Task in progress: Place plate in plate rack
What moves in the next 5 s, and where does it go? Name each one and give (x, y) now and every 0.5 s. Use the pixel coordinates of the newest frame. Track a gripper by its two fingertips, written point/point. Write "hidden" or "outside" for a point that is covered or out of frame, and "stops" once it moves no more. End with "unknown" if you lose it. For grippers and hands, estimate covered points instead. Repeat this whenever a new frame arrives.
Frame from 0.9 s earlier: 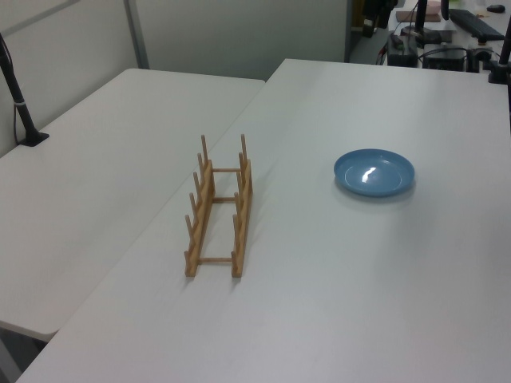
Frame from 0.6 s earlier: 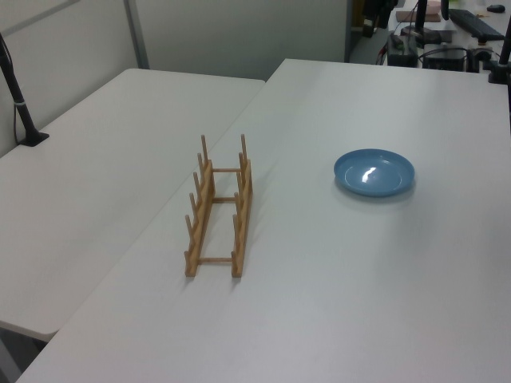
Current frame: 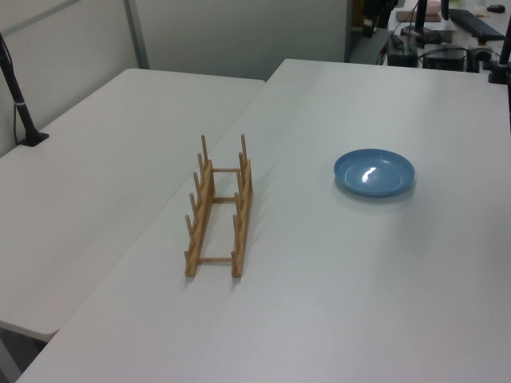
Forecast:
blue plate: (374, 172) (374, 172) (374, 172) (374, 172) (374, 172) (374, 170) (365, 169) (356, 162) (347, 144) (320, 107) (285, 73)
gripper: (381, 28)/(366, 37) (382, 34)/(373, 45) (395, 51)/(395, 67) (386, 99)/(386, 116) (377, 128)/(378, 145) (376, 149)/(375, 160) (371, 150)/(371, 153) (363, 137)/(363, 138) (356, 115)/(355, 117) (332, 76)/(331, 77) (309, 40)/(308, 41)

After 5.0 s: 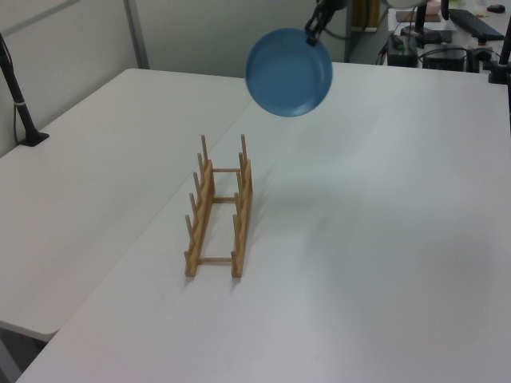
blue plate: (288, 73) (247, 78) (225, 86) (215, 102) (215, 119) (216, 132) (223, 137) (227, 140) stops
gripper: (311, 41)/(309, 42) (281, 55)/(279, 56) (264, 66)/(262, 67) (253, 89)/(251, 90) (251, 104)/(249, 105) (252, 113)/(248, 116) (266, 105)/(238, 119) (291, 77)/(255, 88) (318, 64)/(281, 70) (357, 55)/(322, 62) (379, 54)/(354, 65)

